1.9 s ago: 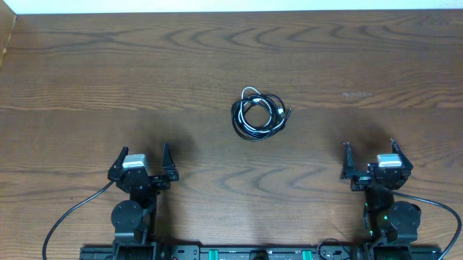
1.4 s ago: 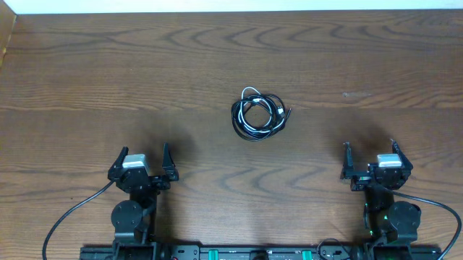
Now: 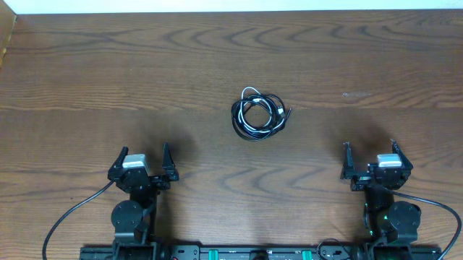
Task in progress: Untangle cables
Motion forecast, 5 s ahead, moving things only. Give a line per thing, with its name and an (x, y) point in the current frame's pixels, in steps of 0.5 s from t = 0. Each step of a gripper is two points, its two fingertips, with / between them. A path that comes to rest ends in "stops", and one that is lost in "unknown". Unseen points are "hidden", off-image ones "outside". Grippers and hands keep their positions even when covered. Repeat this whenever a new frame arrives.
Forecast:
robot's left gripper: (129, 148)/(167, 145) (129, 148)/(167, 145) (129, 148)/(167, 145) (129, 148)/(167, 145) (129, 149)/(167, 146) (112, 140)/(155, 136) (74, 106)/(129, 101) (79, 55)/(133, 59) (100, 40)/(149, 42) (120, 47)/(161, 47) (121, 44)/(163, 46)

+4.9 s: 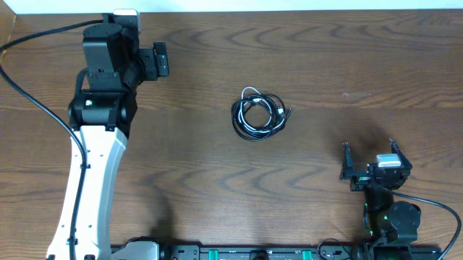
robot's left gripper: (119, 45)/(161, 46) (127, 42)/(169, 48) (127, 43)/(169, 49) (127, 43)/(169, 49) (126, 42)/(169, 49) (125, 39)/(168, 45) (125, 39)/(168, 46) (124, 44)/(167, 50) (146, 53)/(184, 61) (184, 61)/(216, 72) (186, 62)/(219, 73)
robot's right gripper: (347, 146)/(389, 143) (347, 146)/(389, 143) (346, 141)/(389, 135) (359, 136)/(405, 135) (370, 134)/(421, 133) (390, 80)/(453, 77) (376, 51)/(433, 41) (362, 53)/(413, 41) (330, 59)/(375, 42) (331, 57)/(376, 41) (326, 63)/(368, 46)

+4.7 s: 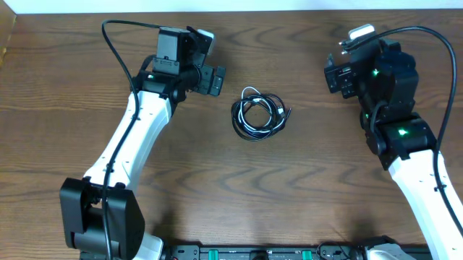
black cable: (260, 117) (260, 117) (260, 117) (260, 117) (260, 117) (260, 117) (260, 117) (261, 126) (260, 124) (263, 90) (263, 89)
white cable: (260, 113) (260, 113) (260, 113) (260, 113) (260, 113) (260, 113) (260, 113) (263, 117) (261, 116) (263, 79) (265, 77)
robot's left gripper: (191, 62)/(223, 75) (187, 63)/(219, 72) (208, 79)/(236, 86) (218, 102)/(243, 108) (220, 110)/(244, 116) (227, 111)/(251, 118) (228, 114)/(252, 122) (241, 118)/(243, 119) (240, 116)/(241, 117) (241, 79)/(243, 79) (242, 78)/(244, 78)
robot's right gripper: (330, 58)/(375, 42) (326, 63)/(367, 47) (326, 62)/(367, 46) (326, 63)/(367, 46) (326, 62)/(367, 45) (326, 62)/(367, 45) (326, 62)/(367, 45) (326, 62)/(367, 45) (326, 62)/(367, 45) (324, 64)/(364, 47) (294, 75)/(327, 56)

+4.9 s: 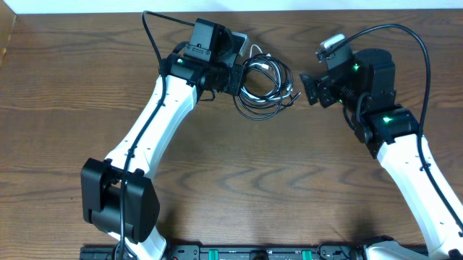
black cable: (263, 89) (264, 89) (266, 91) (269, 91) (277, 95) (276, 92) (273, 88) (269, 84) (267, 82) stops
white cable: (265, 77) (265, 77) (268, 82) (270, 82) (280, 85) (279, 82) (276, 76) (272, 72) (269, 70) stops
robot's left gripper: (242, 78)/(244, 78) (243, 78)/(245, 78) (248, 79)/(249, 80) (252, 77)/(254, 78) (265, 80)/(266, 82) (254, 71)/(255, 72) (254, 69)/(255, 70) (253, 67)/(254, 68) (250, 65)/(251, 66) stops
robot's right gripper: (300, 76)/(333, 58) (285, 69)/(314, 50) (281, 71)/(309, 53) (291, 63)/(319, 46) (286, 67)/(312, 50) (286, 69)/(310, 53) (285, 70)/(306, 56) (285, 70)/(305, 56) (285, 70)/(305, 56) (285, 69)/(302, 57) (287, 68)/(300, 58)

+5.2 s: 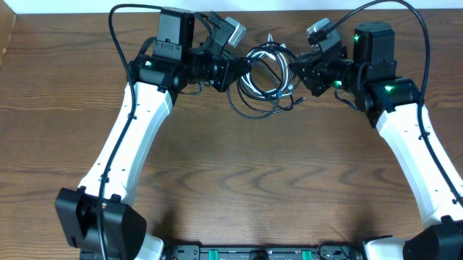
black cable: (265, 81) (265, 81) (313, 84) (313, 81) (306, 83) (310, 87) (297, 84) (271, 87) (283, 95) (306, 106) (306, 106)
white cable: (267, 69) (267, 69) (323, 99) (321, 102) (315, 110) (325, 108) (311, 97) (280, 103) (292, 111) (304, 110) (304, 110)
robot's left gripper: (248, 65)/(250, 66) (248, 65)/(250, 66) (241, 62)/(250, 68) (237, 62)/(246, 68) (244, 67)/(253, 73) (268, 79)/(276, 86) (271, 80)/(279, 88) (263, 79)/(271, 86) (262, 79)/(270, 85) (265, 83)/(273, 90) (265, 105)/(272, 109)
robot's right gripper: (290, 66)/(297, 60) (294, 64)/(294, 64) (315, 55)/(315, 55) (326, 48)/(326, 48) (347, 22)/(347, 22) (332, 24)/(332, 24) (304, 20)/(304, 20) (292, 22)/(292, 22) (301, 38)/(337, 17) (315, 48)/(355, 31) (328, 42)/(369, 27)

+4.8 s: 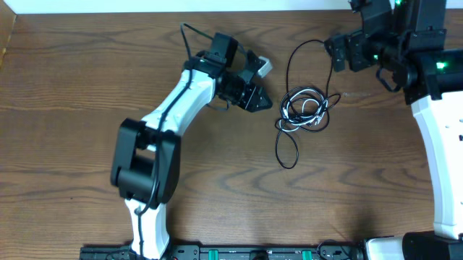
black cable: (306, 106) (306, 106) (306, 106) (306, 106) (307, 106) (307, 106) (305, 105) (275, 93) stops
white cable: (304, 110) (304, 110) (304, 110) (304, 110) (305, 110) (305, 110) (305, 110) (267, 93) (258, 91) (256, 88) (253, 88)
robot's left gripper: (265, 101)/(272, 105) (272, 104)/(278, 109) (278, 105)/(285, 110) (279, 113)/(285, 117) (287, 114)/(293, 118) (287, 117)/(292, 120) (285, 118)/(286, 119) (262, 74)/(263, 74) (261, 72)/(262, 72) (261, 67)/(262, 67) (259, 62)/(260, 63)
robot's right gripper: (326, 44)/(368, 28) (325, 43)/(366, 27) (324, 44)/(364, 27) (336, 42)/(377, 27) (334, 43)/(375, 27) (333, 44)/(371, 29) (334, 44)/(369, 30) (328, 49)/(367, 33) (306, 61)/(339, 45) (292, 69)/(322, 52) (276, 79)/(302, 63)

